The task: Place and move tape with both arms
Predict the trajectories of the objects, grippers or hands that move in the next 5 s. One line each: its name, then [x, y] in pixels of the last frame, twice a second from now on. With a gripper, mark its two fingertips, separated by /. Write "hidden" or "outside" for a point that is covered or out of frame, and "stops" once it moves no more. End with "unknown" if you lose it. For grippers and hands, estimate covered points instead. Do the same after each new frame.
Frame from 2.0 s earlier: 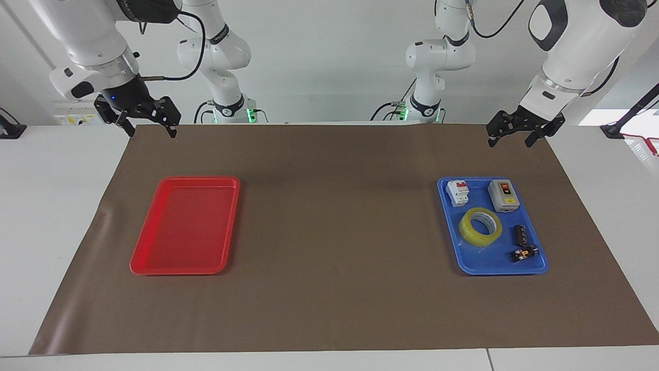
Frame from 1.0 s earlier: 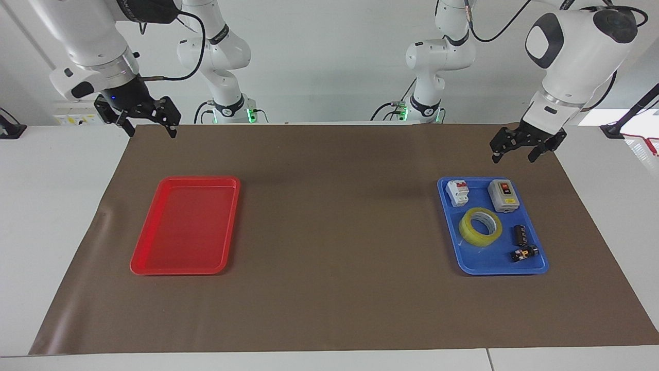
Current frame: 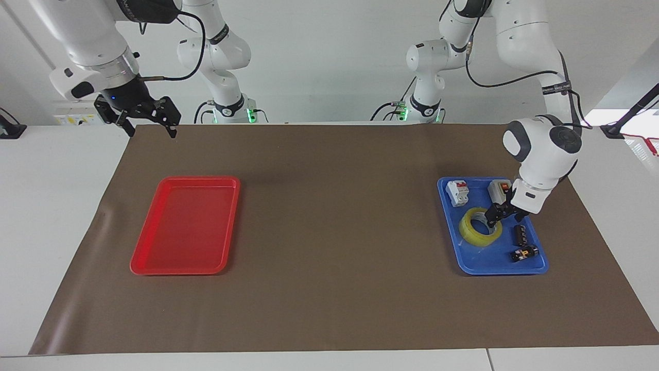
yellow tape roll: [481, 227] [475, 224] [455, 217] [375, 211] [323, 215] stops
robot's left gripper: [491, 225]/[517, 220] [489, 226]/[502, 223] [483, 216]/[489, 214] [374, 206]/[380, 203] [334, 213]/[339, 210] [332, 216]/[342, 212] [355, 211]/[379, 197] [466, 172]/[495, 164] [487, 144]/[518, 141] stops
robot's right gripper: [133, 133]/[172, 135] [133, 133]/[172, 135] [133, 133]/[172, 135] [133, 133]/[172, 135] [133, 133]/[172, 135] [133, 133]/[172, 135] [137, 135]/[176, 136] [196, 150]/[233, 145] [280, 190]/[312, 187] [301, 222]/[329, 216] [301, 226]/[323, 220]

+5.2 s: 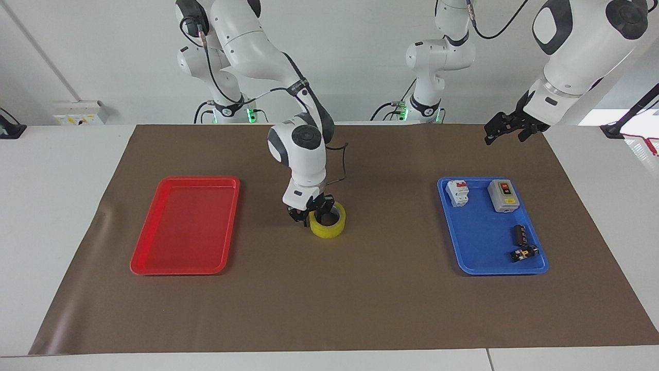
yellow tape roll: [327, 218] [299, 206] [230, 192] [192, 208] stops
robot's right gripper: [305, 225]/[319, 222] [293, 215]/[300, 214] [206, 199]/[214, 197] [173, 218]/[180, 216] [175, 219]/[182, 216] [168, 219]/[182, 215] [144, 190]/[181, 186] [128, 138]/[167, 140] [121, 136]/[160, 139] [124, 129]/[164, 131] [125, 130]/[164, 133]

